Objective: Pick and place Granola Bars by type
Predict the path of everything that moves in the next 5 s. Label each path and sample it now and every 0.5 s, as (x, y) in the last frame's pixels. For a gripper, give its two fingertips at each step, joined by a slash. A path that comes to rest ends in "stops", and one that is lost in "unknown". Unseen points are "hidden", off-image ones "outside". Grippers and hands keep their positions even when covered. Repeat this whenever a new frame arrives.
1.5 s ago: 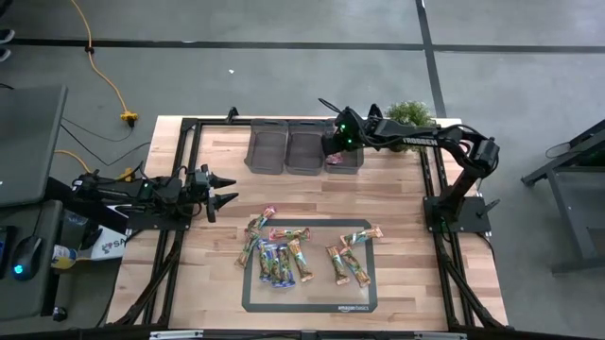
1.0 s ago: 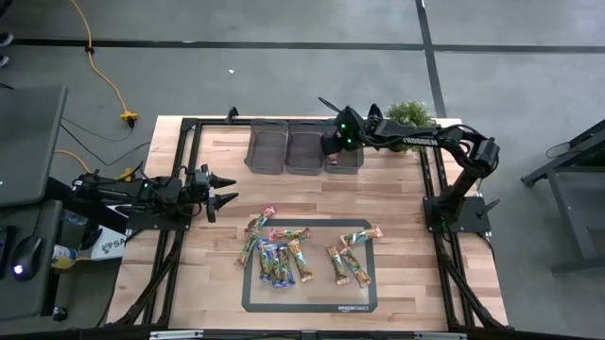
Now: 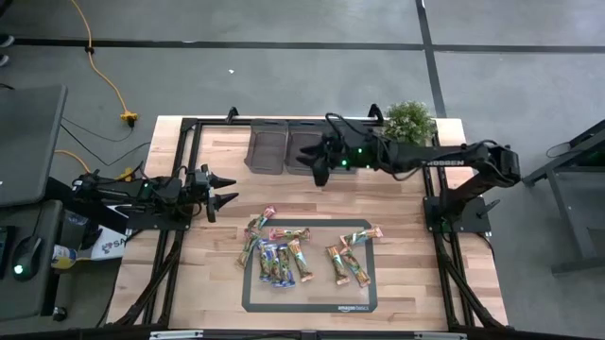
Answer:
robot's right gripper: (296, 157)/(299, 151) (290, 172)/(294, 163) (285, 201)/(287, 191) (284, 221)/(286, 212) (288, 234)/(287, 223) (284, 234)/(283, 222) (284, 237)/(284, 226) (285, 240)/(285, 229) stops

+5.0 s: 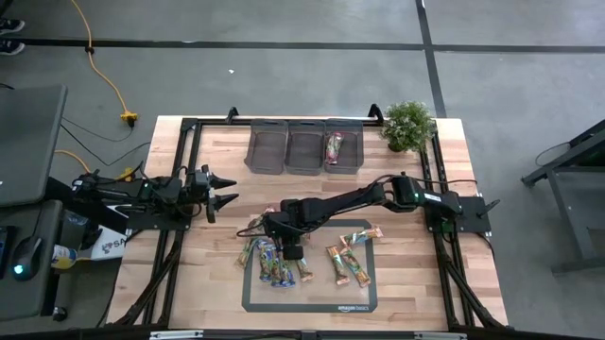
pink granola bar: (289, 233) (284, 232) (279, 232) (299, 225) (333, 216) (327, 183) (329, 144) (347, 132) (341, 144) (341, 148) (345, 151)
robot's right gripper: (285, 239)/(285, 233) (282, 239)/(282, 235) (271, 236)/(271, 231) (293, 227)/(293, 223) (324, 220)/(326, 216) (319, 187)/(322, 185) (319, 135)/(323, 134) (342, 127)/(346, 126) (337, 140)/(341, 140) (335, 144)/(340, 143) (329, 140)/(338, 138)

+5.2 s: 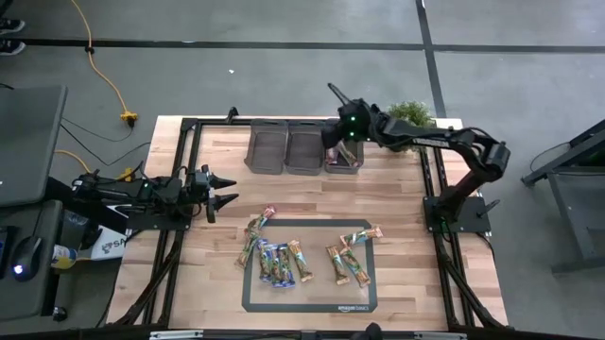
robot's right gripper: (324, 131)/(331, 128) (298, 130)/(303, 123) (278, 143)/(282, 133) (266, 193)/(264, 183) (267, 219)/(264, 208) (264, 218)/(260, 207) (266, 228)/(261, 219) (267, 223)/(261, 216) stops

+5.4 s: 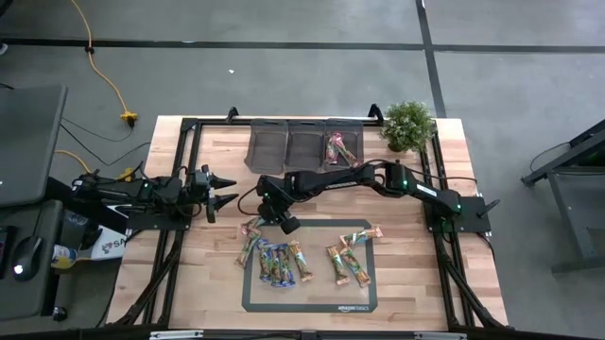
pink granola bar: (259, 219) (261, 213) (264, 205) (278, 189) (291, 148) (309, 140) (328, 142) (340, 146) (340, 151) (340, 151) hidden
robot's right gripper: (269, 220)/(266, 214) (269, 214)/(267, 210) (273, 205)/(271, 201) (290, 192)/(289, 188) (296, 163)/(298, 158) (327, 136)/(331, 134) (343, 133)/(348, 132) (346, 151)/(350, 150) (340, 156)/(345, 155) (336, 156)/(346, 153) (315, 142)/(324, 139)

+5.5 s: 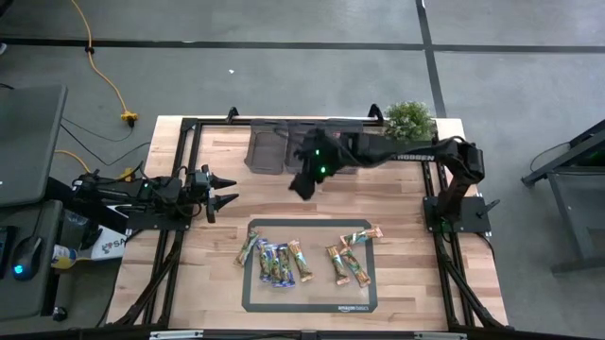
robot's right gripper: (289, 188)/(294, 183) (327, 227)/(331, 217) (359, 235)/(360, 224) (371, 235)/(372, 224) (370, 244)/(370, 233) (367, 241)/(367, 231) (363, 239)/(362, 227) (363, 243)/(360, 229) (364, 244)/(361, 230) (366, 247)/(363, 236) (366, 246)/(364, 238)

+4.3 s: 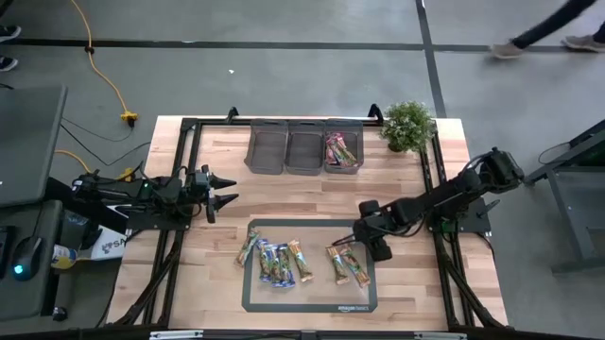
orange granola bar: (361, 236) (361, 236) (361, 236) (357, 236) (353, 236) (325, 235) (299, 216) (292, 162) (312, 94) hidden (302, 146)
robot's right gripper: (365, 246)/(362, 233) (366, 247)/(364, 238) (365, 244)/(364, 238) (365, 243)/(364, 238) (356, 241)/(355, 237) (325, 243)/(325, 238) (297, 228)/(297, 223) (285, 176)/(286, 170) (305, 94)/(309, 90) (284, 109)/(289, 108) (297, 143)/(301, 144)

